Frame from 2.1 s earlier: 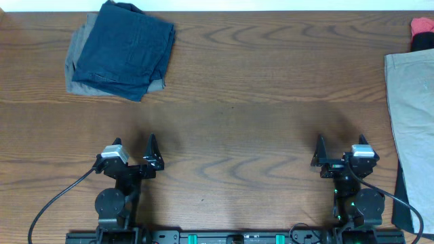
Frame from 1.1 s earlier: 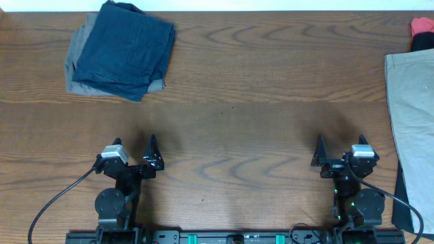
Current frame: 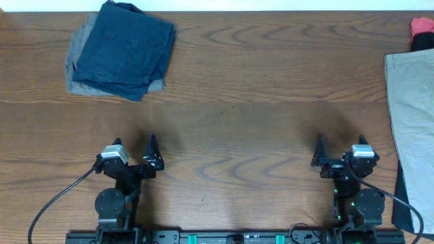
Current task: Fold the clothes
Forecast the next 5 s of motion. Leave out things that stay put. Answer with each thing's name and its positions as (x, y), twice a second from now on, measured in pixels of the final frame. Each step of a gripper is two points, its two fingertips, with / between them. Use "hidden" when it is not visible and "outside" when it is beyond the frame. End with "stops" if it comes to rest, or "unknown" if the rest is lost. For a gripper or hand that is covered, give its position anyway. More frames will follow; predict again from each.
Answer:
khaki shorts: (429, 138) (429, 138) (429, 138) (429, 138) (429, 138) (429, 138) (429, 138) (429, 138) (429, 138) (430, 135) (413, 128)
robot's right gripper: (321, 135)/(359, 136) (299, 141)/(326, 135) (310, 139)/(333, 126) (354, 63)/(394, 77) (369, 38)/(409, 39) (380, 72)/(415, 66) (384, 78)/(416, 71) (397, 80)/(401, 79) (398, 80)/(398, 80) (424, 57)/(424, 57) (367, 48)/(367, 48)

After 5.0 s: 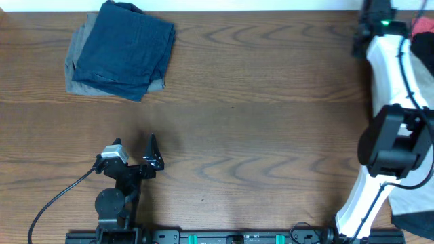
khaki shorts: (416, 129) (366, 117) (320, 124) (274, 131) (265, 133) (265, 133) (265, 133) (265, 133) (262, 132) (267, 125) (271, 123)
robot's right gripper: (373, 49)/(373, 49) (282, 68)/(282, 68) (205, 117)/(205, 117) (191, 160)/(198, 156) (220, 133)/(230, 130) (305, 112)/(336, 121) (350, 123)/(377, 142) (344, 129)/(363, 140) (343, 134)/(343, 134) (350, 115)/(350, 115) (346, 115)/(354, 120)

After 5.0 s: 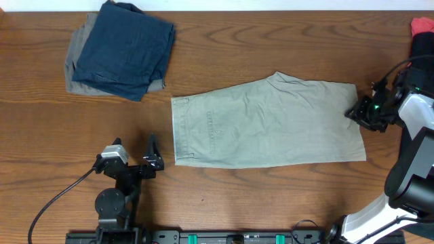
robot's left gripper: (121, 139)/(152, 135) (121, 139)/(152, 135) (121, 139)/(152, 135) (121, 139)/(152, 135) (121, 139)/(152, 135) (133, 138)/(161, 136) (122, 138)/(155, 132) (135, 134)/(167, 125) (160, 132)/(189, 125) (164, 134)/(192, 126) (176, 136)/(202, 128)
robot's right gripper: (346, 115)/(354, 120) (356, 91)/(384, 107) (361, 90)/(392, 107) (366, 100)/(399, 116) (374, 105)/(410, 121) stops

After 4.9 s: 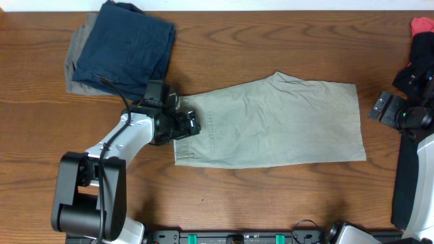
khaki shorts: (271, 123) (271, 123) (272, 124) (235, 131) (207, 127) (220, 128) (232, 128) (246, 131) (250, 130) stops
robot's left gripper: (174, 135)/(200, 128) (181, 135)/(200, 129) (184, 141)/(184, 141) (146, 139)/(147, 139) (145, 104)/(146, 104) (200, 99)/(201, 99) (239, 108)/(239, 108) (261, 118)/(262, 118) (274, 124)/(275, 124) (267, 129)/(289, 131) (216, 111)/(246, 110)

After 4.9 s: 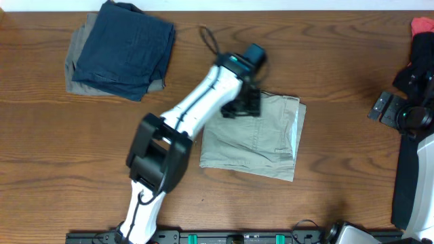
khaki shorts: (252, 130) (252, 130) (253, 130) (253, 130) (229, 102) (192, 68) (172, 54) (166, 47) (159, 41) (150, 41) (141, 41)
robot's left gripper: (233, 115)/(253, 115) (183, 105)/(212, 101) (202, 120)/(225, 115) (217, 121)/(217, 121) (201, 90)/(201, 90) (169, 46)/(169, 46) (152, 33)/(153, 33) (149, 21)/(150, 21) (144, 11)/(145, 11) (137, 6)/(138, 6) (117, 12)/(117, 12)

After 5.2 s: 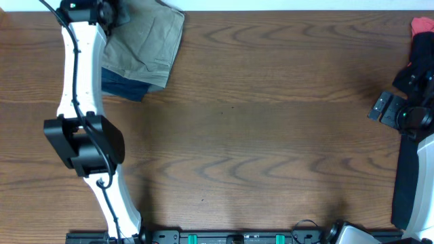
khaki shorts: (137, 41) (129, 42) stops
robot's left gripper: (110, 15)/(111, 15) (81, 28)/(98, 20) (90, 52)/(118, 39) (95, 64)/(125, 46) (97, 89)/(137, 77) (106, 162)/(150, 158) (102, 178)/(146, 174) (126, 155)/(163, 154) (131, 161)/(163, 158) (125, 146)/(158, 145) (116, 140)/(151, 139)

